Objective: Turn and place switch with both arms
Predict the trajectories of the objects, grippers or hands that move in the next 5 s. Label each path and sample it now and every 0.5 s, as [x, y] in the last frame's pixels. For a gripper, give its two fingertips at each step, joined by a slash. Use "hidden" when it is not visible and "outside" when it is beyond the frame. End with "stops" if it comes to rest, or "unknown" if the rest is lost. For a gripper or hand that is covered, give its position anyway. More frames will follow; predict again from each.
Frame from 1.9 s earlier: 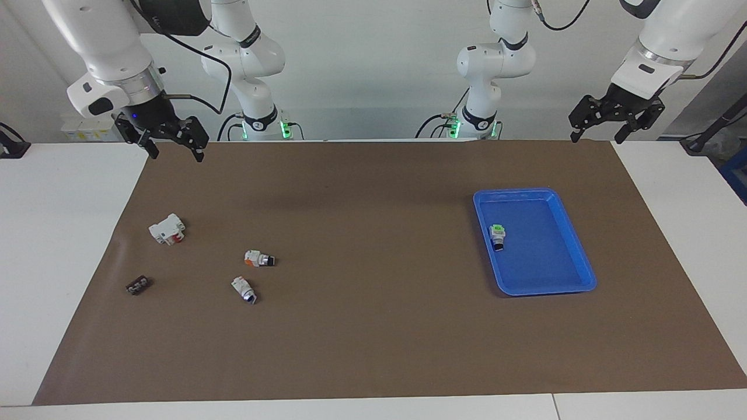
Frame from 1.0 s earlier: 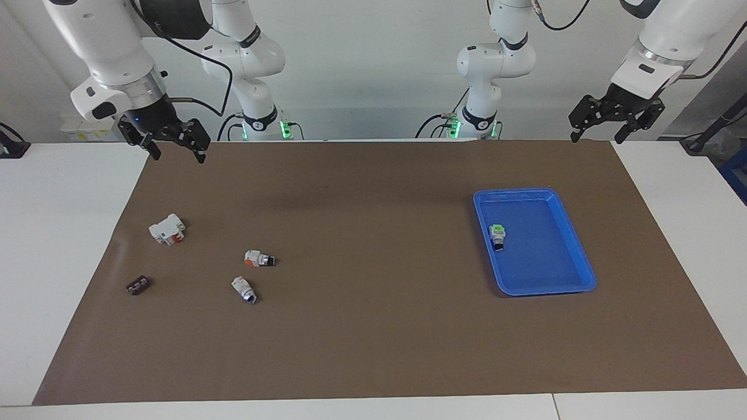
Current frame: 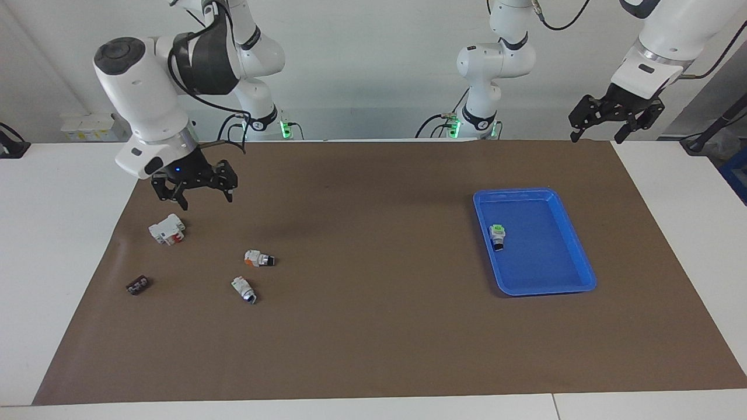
white switch with orange end and black knob: [259, 258] [259, 258] [259, 258] [259, 258] [259, 258] [259, 258] [259, 258] [260, 260] [283, 251] [358, 225] [408, 200]
robot's right gripper: [190, 211]/[231, 203] [210, 245]/[247, 229] [222, 256]/[251, 233] [227, 259]/[251, 233] [240, 269]/[257, 241] [255, 270]/[266, 243] [254, 276]/[264, 252] [254, 269]/[258, 260] [284, 259]/[287, 249] [359, 237]/[361, 227] [406, 214]/[406, 203]

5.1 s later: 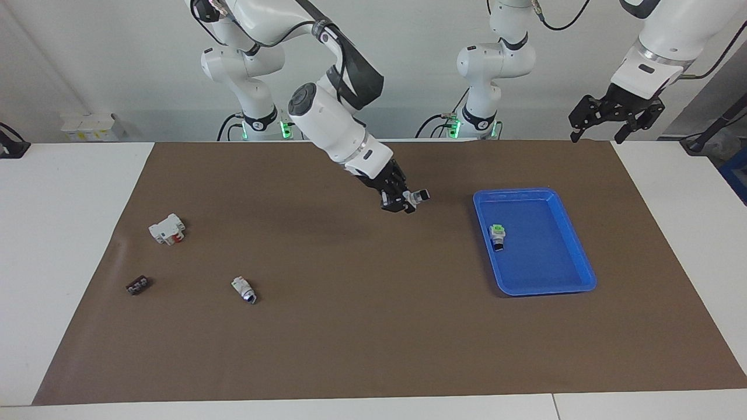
white switch with orange end and black knob: [413, 197] [447, 179] [458, 172] [463, 167] stops
robot's left gripper: [576, 138]/[618, 139] [576, 138]/[618, 139] [572, 145]/[613, 146] [543, 144]/[579, 149] [515, 142]/[538, 151] [506, 153]/[519, 158] [488, 158]/[498, 160] [481, 163]/[486, 164] [479, 165]/[484, 166] [475, 165]/[480, 165] [475, 161]/[476, 162]
robot's right gripper: [411, 212]/[411, 202] [447, 192]/[446, 183] [461, 181]/[461, 173] stops

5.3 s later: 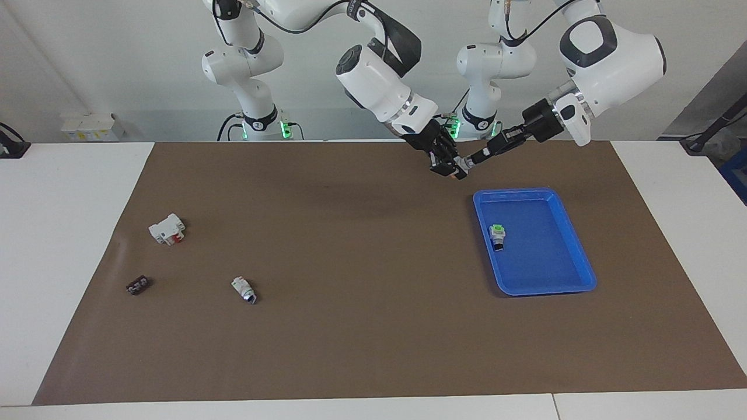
white switch with orange end and black knob: [465, 165] [465, 162] [465, 161] [465, 162] [465, 163] [465, 164] [465, 165] [466, 166] [473, 175] [475, 193] [485, 198]
robot's left gripper: [476, 160]/[478, 159] [479, 156]/[479, 154] [479, 156]/[478, 153] [479, 158]/[478, 154] [479, 159]/[478, 155] [479, 159]/[477, 156] [479, 159]/[477, 156] [480, 160]/[478, 157] [490, 169]/[488, 166] [488, 185]/[487, 182] [494, 194]/[494, 191]
robot's right gripper: [464, 177]/[464, 168] [465, 174]/[465, 165] [465, 174]/[465, 165] [465, 176]/[465, 167] [465, 177]/[465, 168] [465, 177]/[465, 168] [464, 178]/[465, 168] [462, 180]/[463, 162] [414, 174]/[420, 145] [337, 209]/[356, 179] [250, 234]/[290, 214]

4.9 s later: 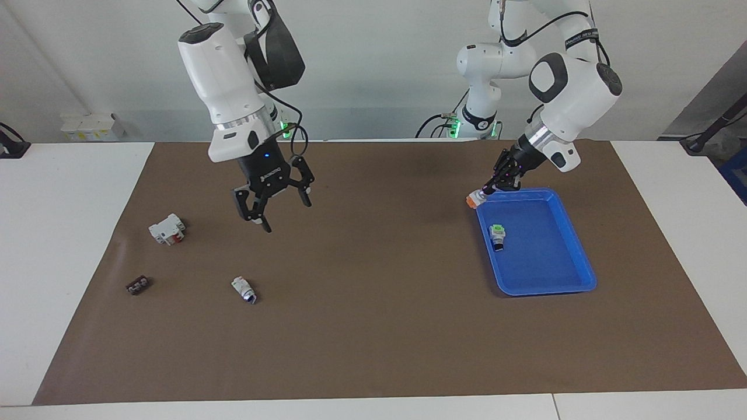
white switch with orange end and black knob: [479, 197] [514, 204] [518, 208] [522, 211] [519, 211] stops
robot's left gripper: [490, 192]/[489, 189] [523, 198]/[524, 196] [528, 202]/[529, 201] [530, 206]/[532, 205] [527, 206]/[529, 204] [527, 209]/[546, 207] [549, 207]/[577, 208] [559, 181]/[601, 185] [564, 175]/[607, 181] [549, 162]/[592, 169] [547, 145]/[589, 152]
robot's right gripper: [269, 231]/[305, 208] [162, 231]/[211, 220] [140, 162]/[187, 160] [147, 153]/[192, 151] stops

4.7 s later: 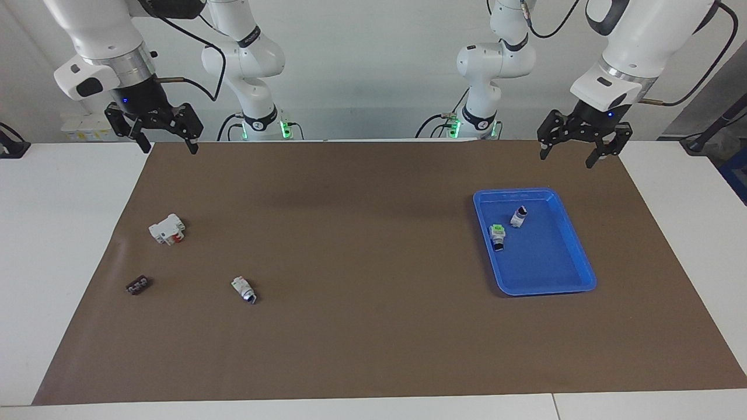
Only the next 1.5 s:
robot's left gripper: [542, 152]/[585, 159] [550, 144]/[592, 150] [554, 141]/[597, 146] [547, 141]/[589, 143]

